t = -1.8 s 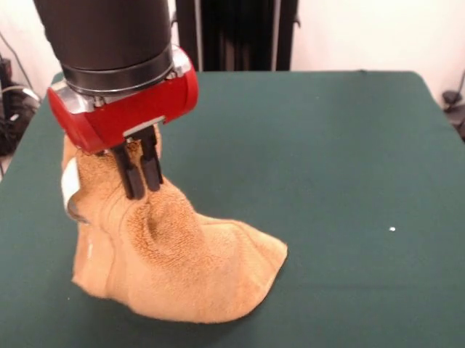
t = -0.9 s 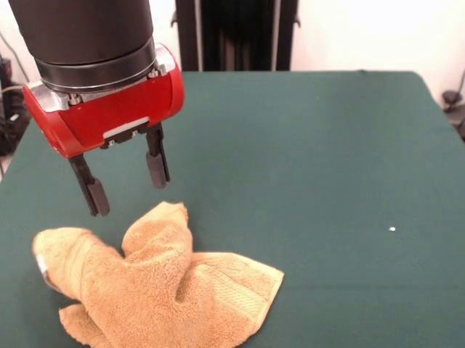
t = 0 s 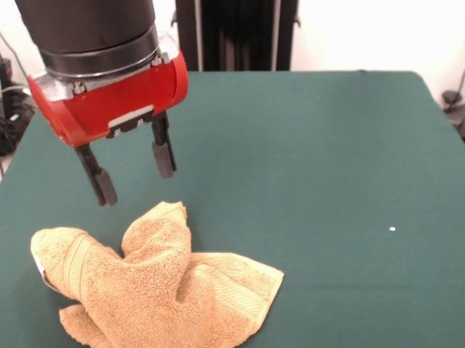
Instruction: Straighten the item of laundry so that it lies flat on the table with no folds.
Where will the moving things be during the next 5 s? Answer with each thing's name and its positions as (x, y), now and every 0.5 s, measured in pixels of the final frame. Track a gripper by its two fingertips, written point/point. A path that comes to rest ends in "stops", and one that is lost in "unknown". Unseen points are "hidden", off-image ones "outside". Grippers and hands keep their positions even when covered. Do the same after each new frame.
red robot gripper: (109, 204)/(168, 176) (121, 183)/(180, 156) (133, 172)/(192, 145) (148, 195)/(203, 168) (165, 213)/(216, 186) (177, 228)/(223, 201) (198, 248)/(239, 219) (222, 279)/(259, 251) (203, 305)/(245, 276) (163, 305)/(217, 276) (134, 293)/(195, 266)

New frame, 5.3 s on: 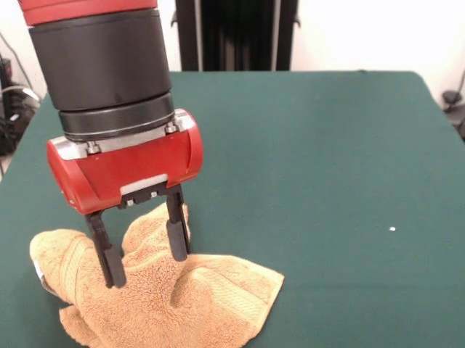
red robot gripper: (117, 286)/(182, 260) (128, 280)/(187, 255) (113, 273)/(171, 250) (94, 260)/(153, 238) (84, 246)/(142, 225) (76, 235)/(133, 215) (98, 229)/(149, 210) (128, 226)/(174, 206) (156, 227)/(197, 206) (178, 233)/(216, 213) (186, 252)/(222, 232)

